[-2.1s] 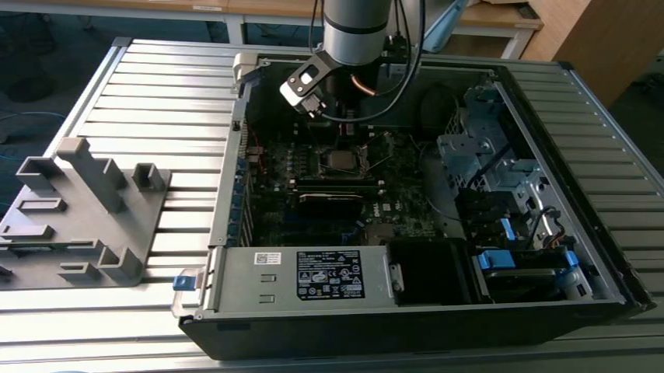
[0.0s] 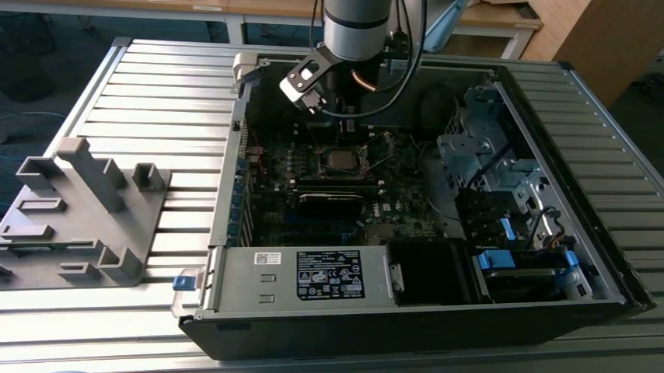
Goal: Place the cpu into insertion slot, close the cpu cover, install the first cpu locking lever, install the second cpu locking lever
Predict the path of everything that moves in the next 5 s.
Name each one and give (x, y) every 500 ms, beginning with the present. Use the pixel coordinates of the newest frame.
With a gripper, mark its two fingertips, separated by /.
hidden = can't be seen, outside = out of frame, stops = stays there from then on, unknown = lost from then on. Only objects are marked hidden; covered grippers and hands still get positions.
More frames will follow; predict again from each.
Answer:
gripper: (346, 144)/(346, 144) (346, 144)/(346, 144) (347, 141)/(347, 140) (347, 135)/(347, 135) (347, 135)/(347, 135) (348, 135)/(348, 135) stops

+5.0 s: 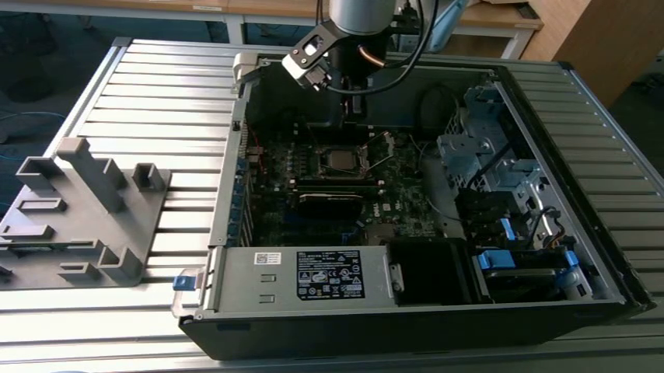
gripper: (350, 130)/(350, 130) (350, 130)/(350, 130) (351, 130)/(351, 130) (352, 130)/(352, 130) (352, 130)/(352, 130) (356, 130)/(356, 130) (363, 130)/(363, 130) (371, 130)/(371, 130) (377, 130)/(377, 130) stops

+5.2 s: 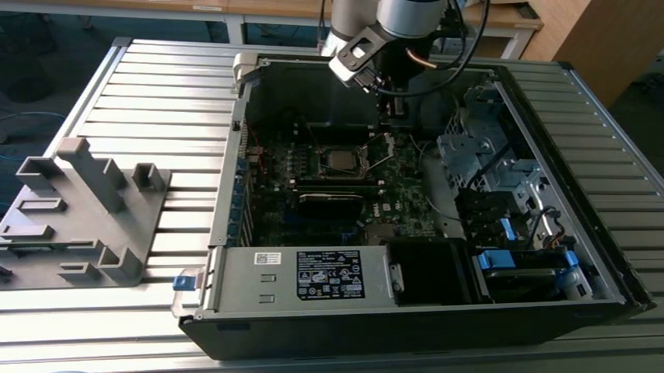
gripper: (382, 130)/(382, 130) (384, 130)/(384, 130) (384, 130)/(384, 130) (386, 130)/(386, 130) (387, 130)/(386, 130) (388, 130)/(388, 130) (388, 130)/(388, 130) (389, 130)/(389, 130) (392, 130)/(392, 130) (394, 130)/(394, 129) (398, 130)/(398, 129)

